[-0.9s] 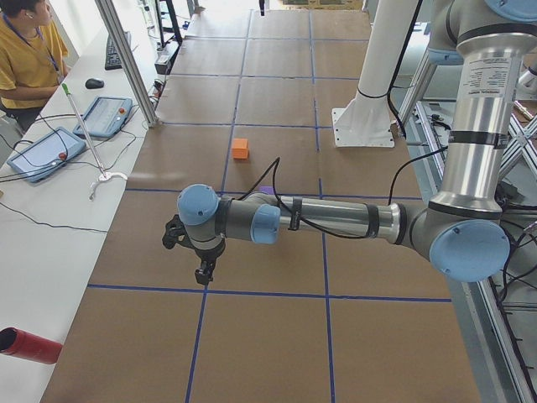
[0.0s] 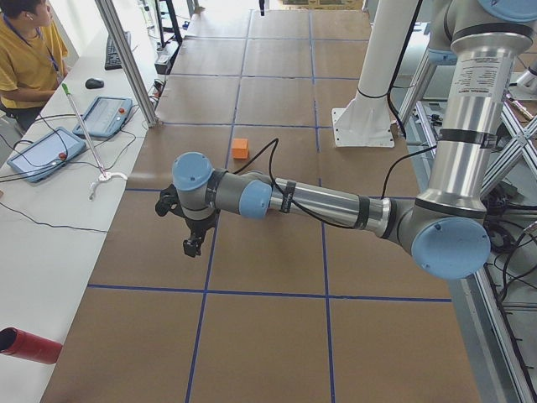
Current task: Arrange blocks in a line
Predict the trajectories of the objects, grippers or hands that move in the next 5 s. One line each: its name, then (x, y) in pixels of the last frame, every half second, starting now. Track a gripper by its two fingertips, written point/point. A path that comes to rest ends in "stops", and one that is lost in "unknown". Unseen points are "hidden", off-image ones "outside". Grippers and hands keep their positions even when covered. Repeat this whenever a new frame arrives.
orange block: (240, 149) (240, 149) (240, 149) (240, 149) (240, 149) (240, 149) (239, 154) (234, 173) (233, 187) (235, 194) (236, 197)
left gripper: (190, 256)/(196, 253) (203, 218)/(208, 214) (216, 180)/(220, 175) (228, 148)/(231, 142) (233, 151)/(235, 144) (237, 155)/(239, 145) (239, 162)/(240, 152) (234, 182)/(235, 171) (233, 196)/(234, 185) (225, 205)/(227, 195) (205, 211)/(209, 204)

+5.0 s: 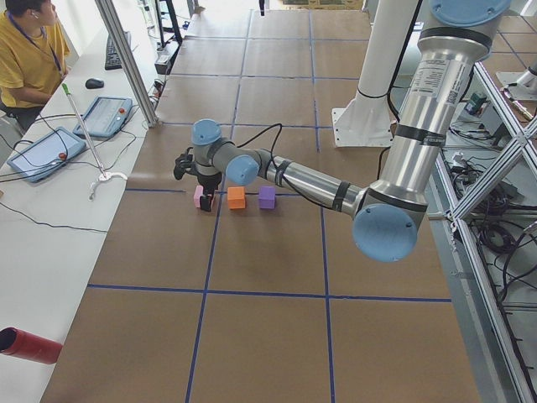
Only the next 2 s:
left gripper: (205, 211)/(209, 204) (199, 259)/(204, 253) (195, 294)/(201, 288) stops

